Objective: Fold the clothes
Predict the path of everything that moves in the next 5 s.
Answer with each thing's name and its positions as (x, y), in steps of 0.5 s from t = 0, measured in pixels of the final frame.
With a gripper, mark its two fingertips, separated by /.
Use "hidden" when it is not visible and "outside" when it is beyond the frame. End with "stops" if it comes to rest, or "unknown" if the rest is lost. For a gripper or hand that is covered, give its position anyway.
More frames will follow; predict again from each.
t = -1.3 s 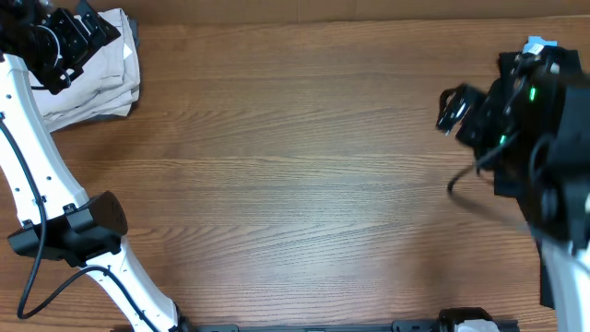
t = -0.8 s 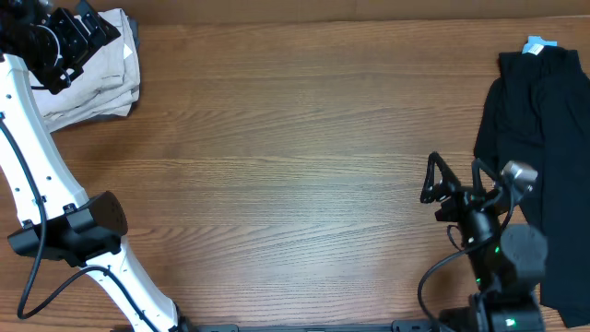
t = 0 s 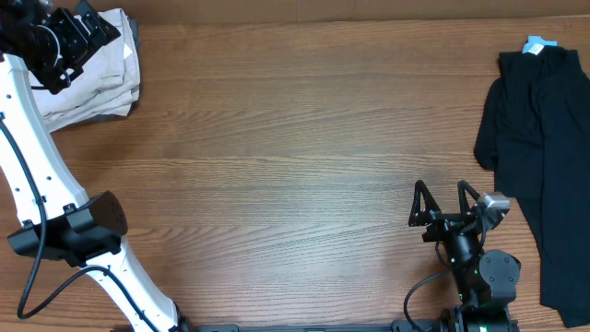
robot's left gripper: (84, 68)/(118, 32) (84, 68)/(118, 32) (84, 68)/(118, 32) (84, 68)/(118, 32) (83, 88)/(119, 52) (126, 81)/(179, 71) (147, 139)/(204, 144) (153, 167)/(208, 175) (138, 185)/(193, 185) (149, 196)/(199, 195) (149, 196)/(199, 195)

